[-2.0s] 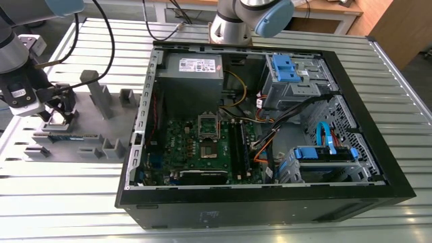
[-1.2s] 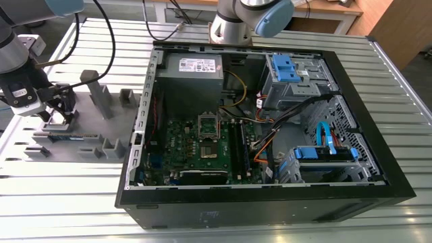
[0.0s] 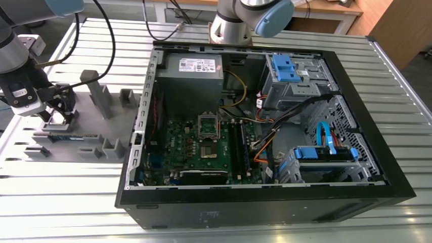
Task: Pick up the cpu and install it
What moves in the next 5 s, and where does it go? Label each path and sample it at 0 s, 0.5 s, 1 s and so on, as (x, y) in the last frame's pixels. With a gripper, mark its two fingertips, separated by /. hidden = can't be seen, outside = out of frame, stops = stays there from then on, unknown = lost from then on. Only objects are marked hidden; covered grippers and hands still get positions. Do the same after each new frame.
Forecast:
square silver CPU chip: (59, 119) (59, 119) (59, 119) (58, 118) (57, 117) (56, 116) (54, 114) (53, 113) (53, 113) (51, 111) (50, 110)
gripper: (75, 122)/(55, 123) (73, 122)/(57, 123) (73, 122)/(57, 123) (73, 122)/(57, 123) (72, 121)/(56, 121) (71, 119)/(55, 120) (69, 117)/(53, 117) (68, 116)/(52, 117) (68, 116)/(52, 116) (67, 114)/(50, 115) (66, 113)/(49, 113)

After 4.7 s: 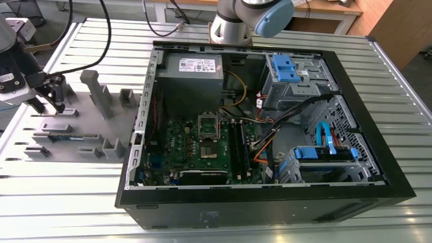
square silver CPU chip: (51, 110) (50, 109) (49, 109) (49, 108) (49, 108) (47, 106) (45, 105) stops
gripper: (66, 114)/(50, 114) (66, 113)/(49, 113) (65, 112)/(49, 113) (65, 112)/(49, 113) (64, 111)/(48, 112) (63, 110)/(46, 111) (62, 108)/(45, 109) stops

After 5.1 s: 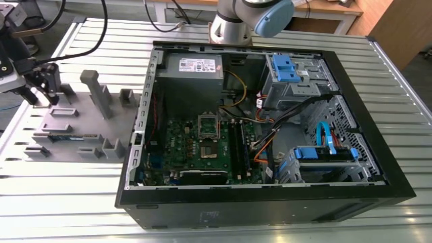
square silver CPU chip: (43, 102) (43, 101) (42, 100) (42, 100) (41, 99) (41, 99) (40, 98) (39, 97) stops
gripper: (60, 106)/(43, 106) (60, 105)/(42, 106) (59, 105)/(42, 105) (59, 104)/(41, 105) (59, 104)/(41, 104) (58, 103)/(41, 104) (58, 103)/(40, 103) (57, 102)/(39, 102) (56, 101)/(39, 102) stops

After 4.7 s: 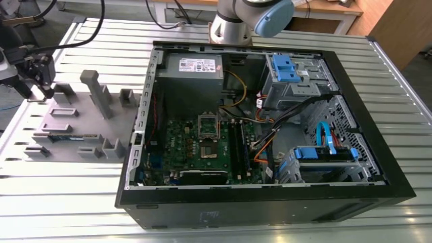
square silver CPU chip: (38, 95) (37, 94) (36, 93) (36, 93) (35, 92) (34, 91) stops

